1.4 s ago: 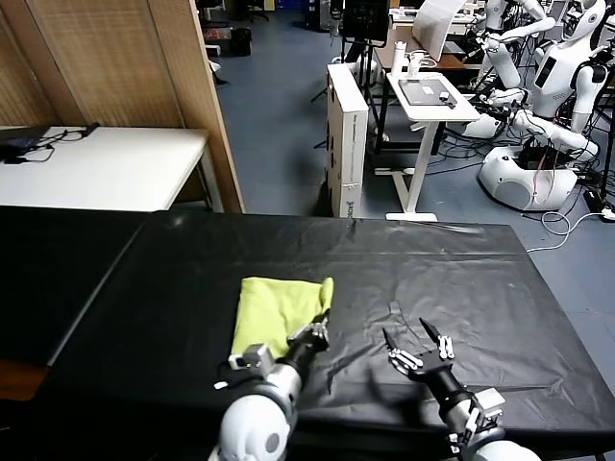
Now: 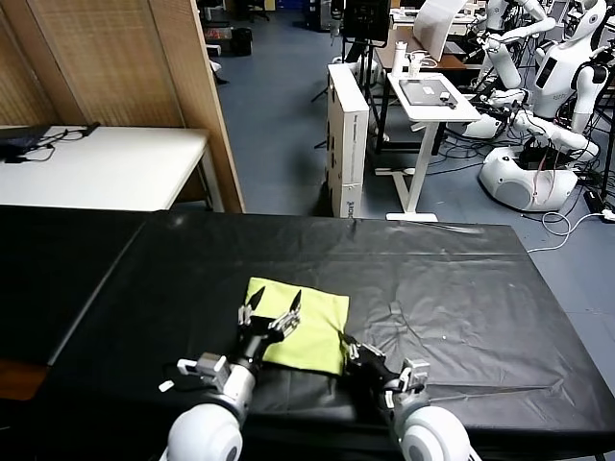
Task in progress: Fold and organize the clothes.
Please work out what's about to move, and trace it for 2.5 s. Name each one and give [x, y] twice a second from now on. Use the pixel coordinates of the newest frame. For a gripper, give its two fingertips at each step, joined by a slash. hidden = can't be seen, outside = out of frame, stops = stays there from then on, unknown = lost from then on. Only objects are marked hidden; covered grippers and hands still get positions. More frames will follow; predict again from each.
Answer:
lime green T-shirt: [296, 326] [346, 319] [364, 318] [370, 319] stops
robot's left gripper: [269, 288]/[307, 293] [256, 287]/[294, 290] [248, 287]/[286, 290] [238, 289]/[276, 290] [198, 311]/[239, 313] [167, 355]/[210, 357]
robot's right gripper: [351, 329]/[329, 330] [358, 330]/[355, 330] [426, 314]/[423, 314] [449, 316]/[415, 317] [475, 290]/[432, 297] [489, 333]/[442, 338]

